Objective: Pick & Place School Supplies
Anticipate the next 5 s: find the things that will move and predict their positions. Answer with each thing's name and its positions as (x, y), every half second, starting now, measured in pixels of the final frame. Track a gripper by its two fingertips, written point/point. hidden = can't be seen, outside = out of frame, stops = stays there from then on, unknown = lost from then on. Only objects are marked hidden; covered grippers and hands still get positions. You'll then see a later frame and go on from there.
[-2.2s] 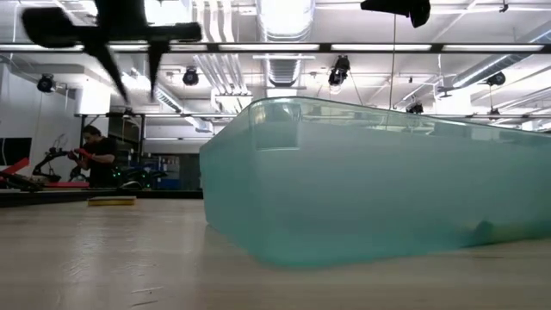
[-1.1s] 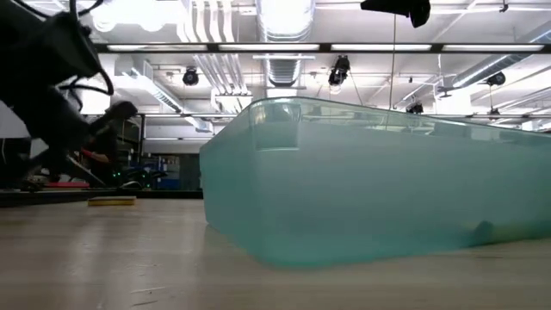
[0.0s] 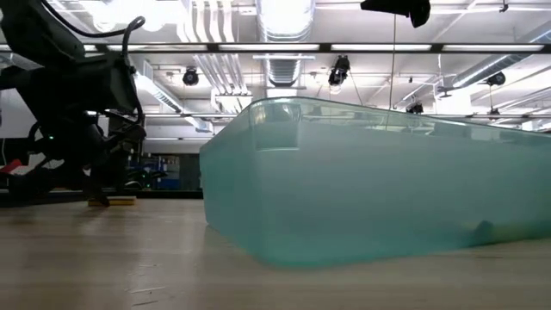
yellow crayon box: (112, 201) (114, 201) (121, 200) (131, 199) (145, 190) (151, 171) (181, 133) (215, 95) (209, 150) (197, 211) (197, 211)
robot's left gripper: (105, 201)/(119, 191) (104, 201)/(112, 196) (107, 199)/(108, 199) (116, 192)/(116, 192) (134, 176)/(134, 176) (151, 147)/(151, 147) (176, 97)/(176, 97) (202, 63)/(202, 63) (233, 52)/(233, 52) (279, 55)/(279, 55) (270, 69)/(272, 67)

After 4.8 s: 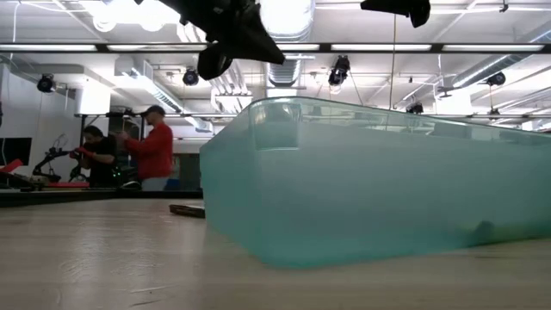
yellow crayon box: (197, 211) (197, 211) (197, 211) (197, 211) (197, 211) (197, 211) (196, 211) (194, 211) (187, 212) stops
robot's left gripper: (283, 57)/(283, 57) (249, 95)/(257, 83) (231, 120)/(241, 106) (233, 147)/(240, 129) (239, 178)/(245, 161) (244, 195)/(252, 178) (246, 197)/(253, 180) (236, 198)/(243, 179) (230, 197)/(235, 175) (234, 202)/(230, 187) (236, 202)/(229, 189)

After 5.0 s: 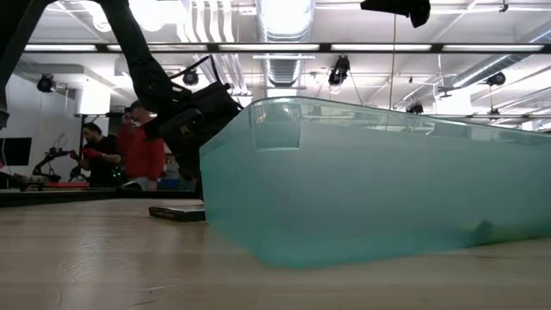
yellow crayon box: (183, 213) hidden hidden hidden (266, 90) (292, 69) (325, 86) (345, 105) (365, 124) hidden hidden
robot's left gripper: (236, 202)/(229, 189) (234, 201)/(232, 197) (236, 196)/(236, 196) (246, 134)/(246, 134) (250, 60)/(250, 60) (270, 40)/(270, 40) (307, 60)/(307, 60) (338, 67)/(338, 67) (345, 89)/(346, 88) (342, 122)/(343, 120) (330, 136)/(332, 133)

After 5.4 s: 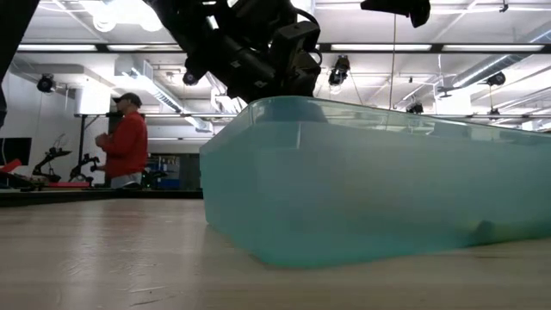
robot's left gripper: (330, 138)/(333, 132) (330, 136)/(338, 121) (331, 130)/(339, 111) (333, 86)/(339, 71) (300, 5)/outside outside outside outside (145, 1)/outside (132, 20)/(124, 8) (140, 74)/(135, 63)

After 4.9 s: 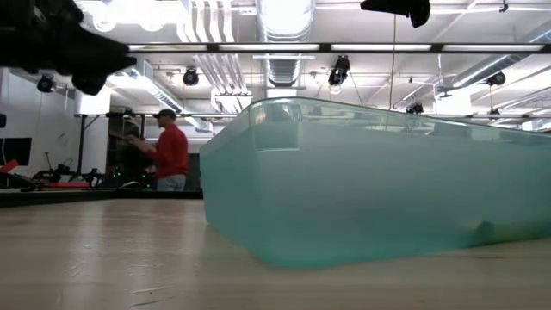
robot's left gripper: (138, 61)/(132, 50) (146, 84)/(140, 75) (146, 90)/(141, 83) stops
robot's right gripper: outside/(361, 7) outside/(361, 7) outside/(361, 7) outside/(361, 7) outside/(361, 7) outside/(361, 7) outside/(361, 8) outside/(380, 13) (401, 14)/(405, 30) (422, 37)/(424, 54) (430, 63)/(431, 82)

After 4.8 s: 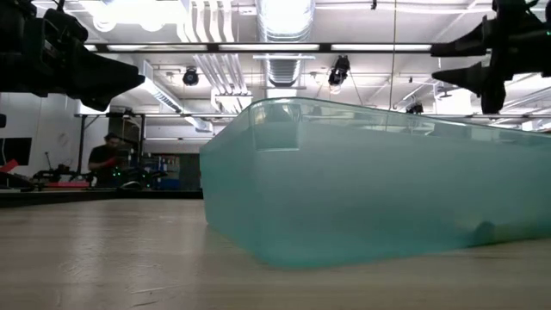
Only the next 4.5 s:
robot's right gripper: (430, 54)/(431, 73) (428, 82)/(431, 99) (426, 88)/(429, 106) (432, 88)/(439, 104) (433, 85)/(440, 101) stops

